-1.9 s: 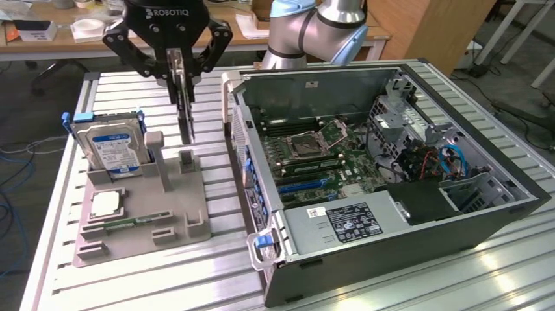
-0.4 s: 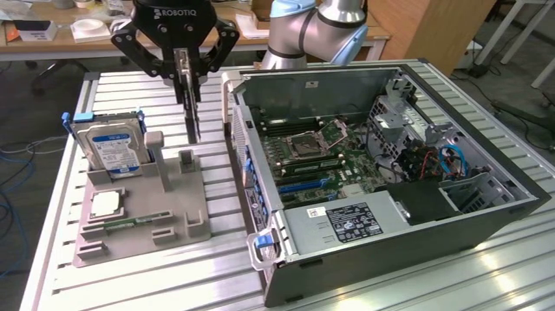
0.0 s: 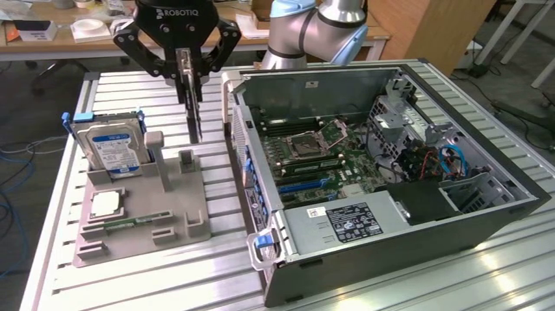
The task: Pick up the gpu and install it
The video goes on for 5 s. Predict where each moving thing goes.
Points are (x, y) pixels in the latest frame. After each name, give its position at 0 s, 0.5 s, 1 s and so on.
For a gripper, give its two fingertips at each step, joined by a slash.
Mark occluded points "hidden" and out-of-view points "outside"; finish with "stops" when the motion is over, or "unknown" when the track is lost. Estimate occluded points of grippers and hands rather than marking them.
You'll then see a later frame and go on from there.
graphics card: (191, 99) (193, 99) (196, 99) (198, 98) (200, 98) (203, 98) (205, 98) (208, 98) (210, 97) (212, 97) (215, 97)
gripper: (197, 105)/(185, 107) (199, 105)/(187, 106) (201, 105)/(189, 106) (203, 105)/(191, 106) (205, 104)/(193, 106) (208, 104)/(196, 105) (210, 104)/(198, 105) (213, 104)/(201, 105) (215, 103)/(203, 105) stops

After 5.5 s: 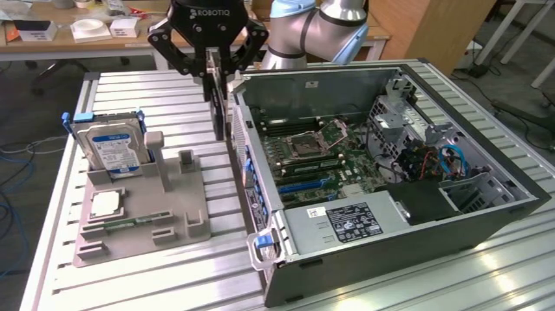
graphics card: (217, 97) (219, 97) (221, 97) (223, 97) (225, 97) (227, 96) (229, 96) (231, 96) (233, 96) stops
gripper: (221, 103)/(209, 104) (223, 103)/(211, 104) (225, 102)/(213, 104) (227, 102)/(215, 103) (229, 102)/(217, 103) (231, 102)/(219, 103) (233, 102)/(221, 103) (235, 101)/(223, 103) (236, 101)/(225, 103) stops

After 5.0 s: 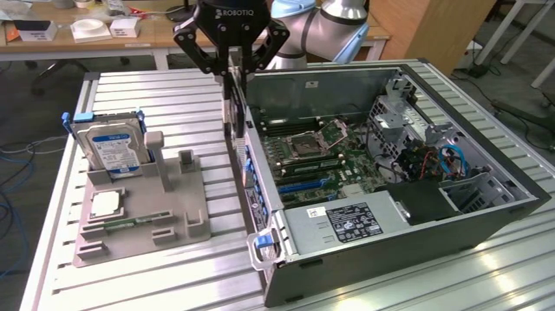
graphics card: (236, 96) (238, 96) (239, 95) (241, 95) (243, 95) (246, 95) (249, 95) (253, 95) (256, 95) (259, 95) (262, 95)
gripper: (239, 101)/(228, 102) (241, 101)/(229, 102) (242, 101)/(231, 102) (244, 101)/(232, 102) (245, 100)/(234, 102) (249, 100)/(237, 101) (251, 100)/(240, 101) (254, 100)/(243, 101) (257, 100)/(246, 101) (260, 100)/(249, 101) (263, 100)/(252, 101)

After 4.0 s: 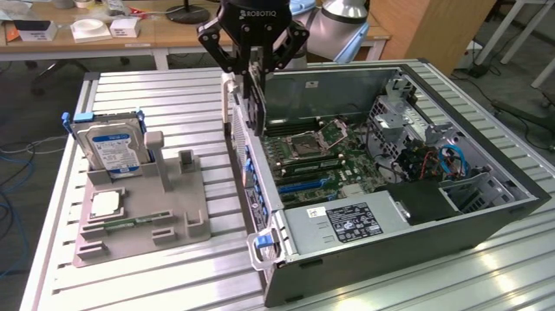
graphics card: (256, 95) (259, 95) (262, 95) (265, 95) (267, 95) (269, 95) (272, 95) (275, 95) (277, 95) (282, 95) (287, 95)
gripper: (257, 100)/(246, 101) (260, 100)/(249, 101) (263, 100)/(252, 101) (266, 99)/(255, 101) (267, 99)/(256, 101) (269, 99)/(259, 101) (273, 99)/(262, 100) (277, 99)/(267, 100) (279, 99)/(268, 100) (283, 99)/(273, 100) (288, 99)/(277, 100)

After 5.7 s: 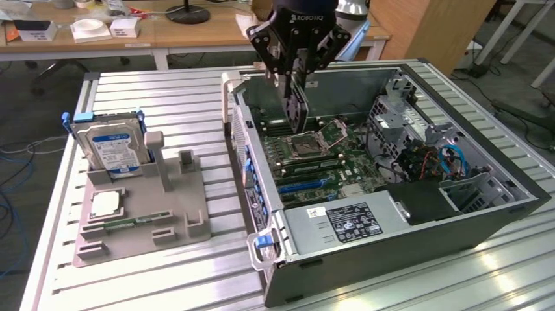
graphics card: (294, 95) (298, 95) (301, 95) (305, 95) (308, 95) (311, 95) (314, 95) (317, 95) (320, 95) (322, 95) (326, 95)
gripper: (294, 98)/(284, 99) (298, 98)/(288, 99) (302, 98)/(292, 99) (305, 98)/(295, 99) (309, 98)/(299, 99) (312, 98)/(302, 99) (317, 97)/(307, 99) (318, 99)/(309, 100) (321, 100)/(311, 101) (324, 100)/(314, 101) (329, 100)/(319, 101)

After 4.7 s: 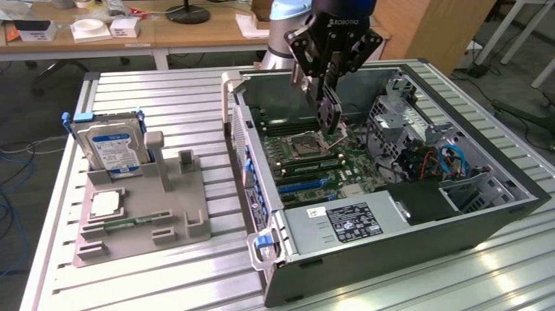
graphics card: (323, 95) (328, 95) (333, 95) (337, 95) (341, 95) (344, 95) (349, 95) stops
gripper: (325, 100)/(315, 101) (331, 100)/(321, 101) (335, 100)/(326, 101) (339, 99)/(329, 100) (342, 99)/(333, 100) (347, 99)/(338, 100) (352, 99)/(343, 100) (356, 99)/(347, 100) stops

